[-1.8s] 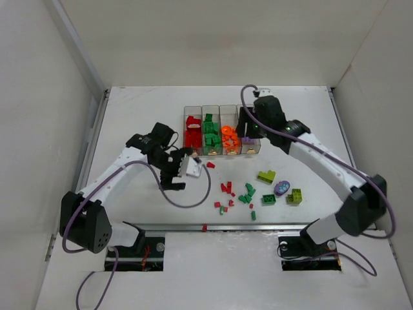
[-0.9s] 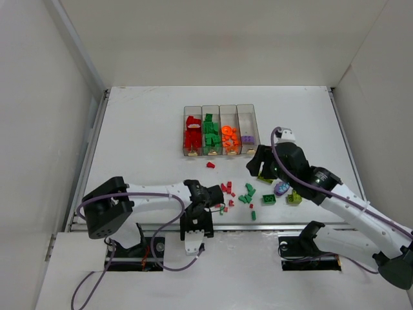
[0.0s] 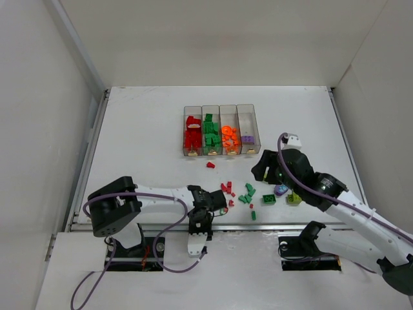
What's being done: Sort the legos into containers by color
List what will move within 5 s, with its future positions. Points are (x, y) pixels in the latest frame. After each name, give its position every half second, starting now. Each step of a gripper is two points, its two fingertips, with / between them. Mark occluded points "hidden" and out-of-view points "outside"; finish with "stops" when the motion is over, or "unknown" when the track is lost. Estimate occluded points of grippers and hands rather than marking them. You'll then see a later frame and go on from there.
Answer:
robot's left gripper: (207, 229)/(201, 229) (213, 227)/(209, 228) (228, 172)/(227, 176) (197, 124)/(200, 126) (184, 121)/(201, 132) (162, 108)/(185, 123) (166, 157)/(187, 163) (163, 151)/(184, 156) (151, 147)/(173, 150) (146, 146)/(169, 148) (143, 145)/(166, 146)
robot's right gripper: (252, 169)/(267, 170) (254, 169)/(269, 171) (253, 154)/(270, 157) (245, 143)/(261, 144) (237, 143)/(254, 141) (234, 154)/(256, 150) (234, 172)/(247, 170) (210, 175)/(225, 168) (209, 166)/(213, 164) (199, 160)/(199, 159) (184, 127)/(184, 127)

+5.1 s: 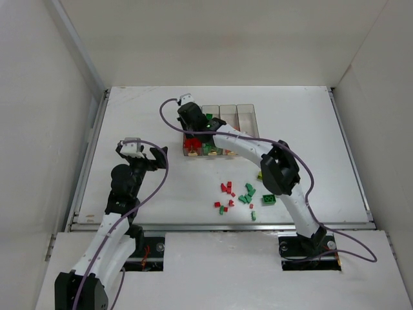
small square red brick: (226, 209) (226, 209) (226, 209) (226, 209) (226, 209) (226, 209) (226, 209) (226, 209) (230, 211) (236, 214) (237, 214)
robot's left gripper: (142, 145)/(166, 146) (142, 145)/(165, 146) (143, 145)/(166, 147) (144, 146)/(167, 148) (143, 146)/(166, 148) (143, 146)/(166, 148) (144, 146)/(167, 149) (170, 139)/(184, 161) (222, 186)/(207, 206) (225, 204)/(215, 209) (220, 205)/(210, 210)
robot's right gripper: (189, 129)/(190, 129) (189, 130)/(204, 125) (215, 168)/(228, 160) (215, 182)/(223, 178) (218, 189)/(218, 189) (192, 157)/(193, 157) (195, 131)/(196, 131) (189, 131)/(201, 126) (227, 145)/(241, 143) (237, 159)/(250, 157) (238, 159)/(251, 157)

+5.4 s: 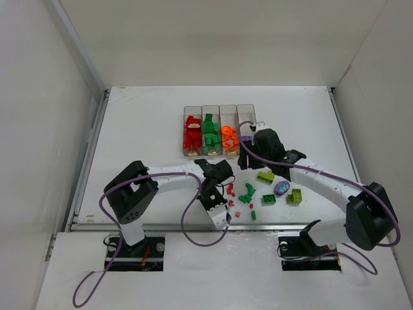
robot's left gripper: (215, 207)/(212, 209) (208, 153)/(208, 156) (193, 120)/(197, 126) (179, 116)/(193, 132) (149, 117)/(170, 129) (140, 130)/(164, 131) (140, 133)/(164, 131) (139, 139)/(162, 135) stops
robot's right gripper: (238, 162)/(252, 160) (240, 160)/(254, 158) (241, 153)/(256, 153) (239, 165)/(257, 163) (225, 181)/(238, 178) (226, 185)/(233, 183) (228, 186)/(231, 185) (201, 145)/(203, 144) (190, 133)/(198, 129) (195, 137)/(209, 131) (221, 187)/(237, 182)

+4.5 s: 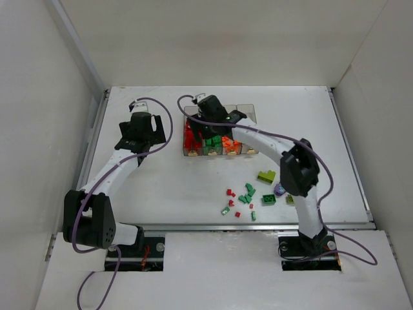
robot's left gripper: (135, 139)/(158, 135) (136, 139)/(159, 135) (136, 141)/(160, 136) (135, 141)/(159, 136) (135, 141)/(158, 136) (137, 140)/(160, 136) (170, 143)/(187, 154) (229, 180)/(226, 205) (232, 196)/(232, 212) (232, 202)/(233, 205) (213, 166)/(215, 169)
robot's right gripper: (195, 137)/(209, 131) (221, 187)/(237, 182) (224, 191)/(233, 189) (228, 190)/(230, 190) (192, 128)/(194, 127) (190, 127)/(202, 122) (216, 128)/(231, 124) (244, 152)/(259, 152) (247, 159)/(262, 158) (248, 160)/(263, 160) (250, 160)/(265, 160)

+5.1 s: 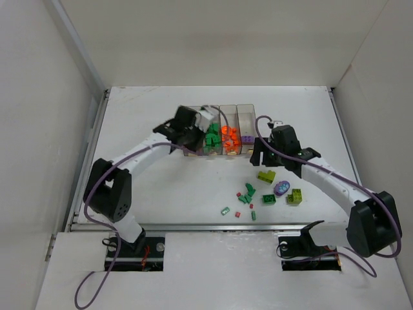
robot's left gripper: (200, 145)/(202, 147) (185, 120)/(189, 122) (180, 113)/(194, 120) (174, 133)/(189, 139) (171, 137)/(186, 143) (166, 135)/(183, 141) (157, 133)/(177, 138) stops
robot's right gripper: (250, 160)/(266, 160) (251, 163)/(267, 163) (243, 173)/(260, 170) (243, 186)/(254, 183) (248, 185)/(248, 185) (226, 141)/(228, 140) (207, 123)/(210, 123) (206, 126)/(224, 123) (243, 177)/(261, 178) (246, 186)/(255, 188) (243, 189)/(256, 191)

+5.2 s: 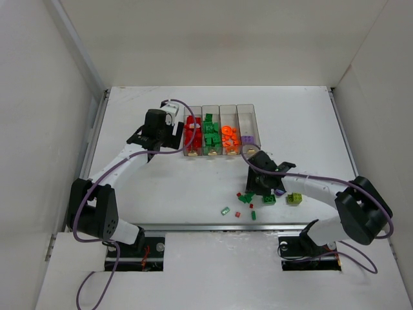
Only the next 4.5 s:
green sloped brick: (250, 194) (250, 187) (249, 182) hidden hidden hidden hidden hidden hidden hidden
robot's right gripper: (247, 191)/(256, 193) (251, 193)/(254, 193) (250, 173)/(250, 173) (211, 119)/(211, 119) (201, 125)/(217, 120) (249, 154)/(271, 154) (258, 193)/(280, 196) (260, 201)/(275, 202) (260, 196)/(272, 197) (224, 130)/(236, 129)

